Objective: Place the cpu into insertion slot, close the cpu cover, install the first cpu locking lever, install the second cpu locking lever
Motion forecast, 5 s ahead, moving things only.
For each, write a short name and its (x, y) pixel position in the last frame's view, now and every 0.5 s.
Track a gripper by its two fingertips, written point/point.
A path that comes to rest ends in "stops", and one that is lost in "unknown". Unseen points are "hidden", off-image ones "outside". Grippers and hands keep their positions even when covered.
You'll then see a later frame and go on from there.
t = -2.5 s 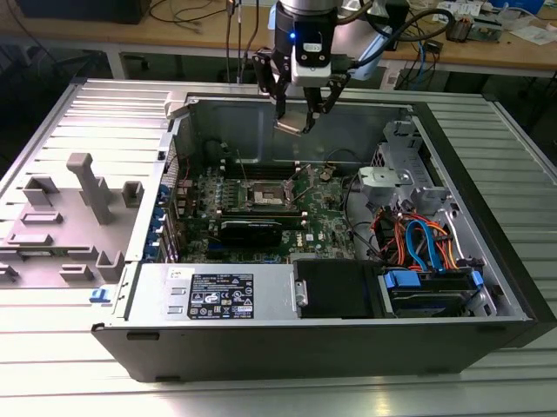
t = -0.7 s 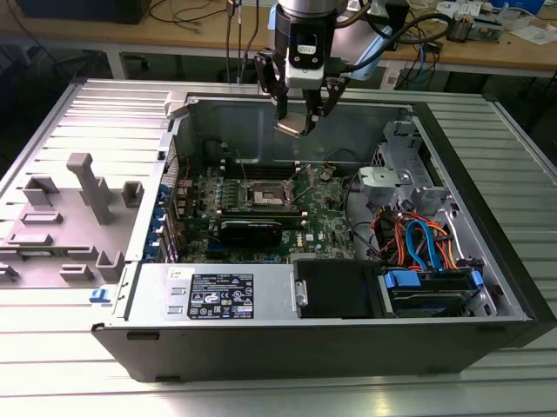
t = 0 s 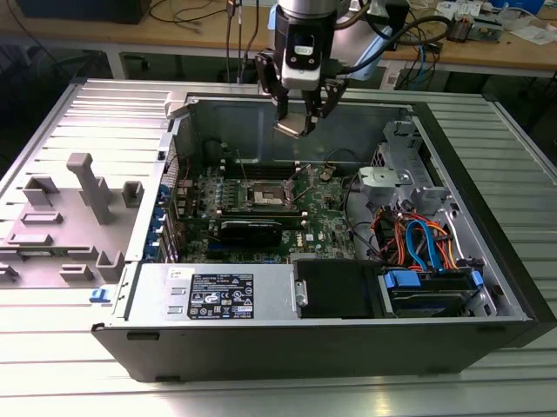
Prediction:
gripper: (307, 130)/(283, 119) (306, 132)/(284, 120) (306, 134)/(284, 122) (306, 136)/(285, 123) (305, 138)/(286, 124) (305, 140)/(286, 125) (304, 141)/(287, 126) stops

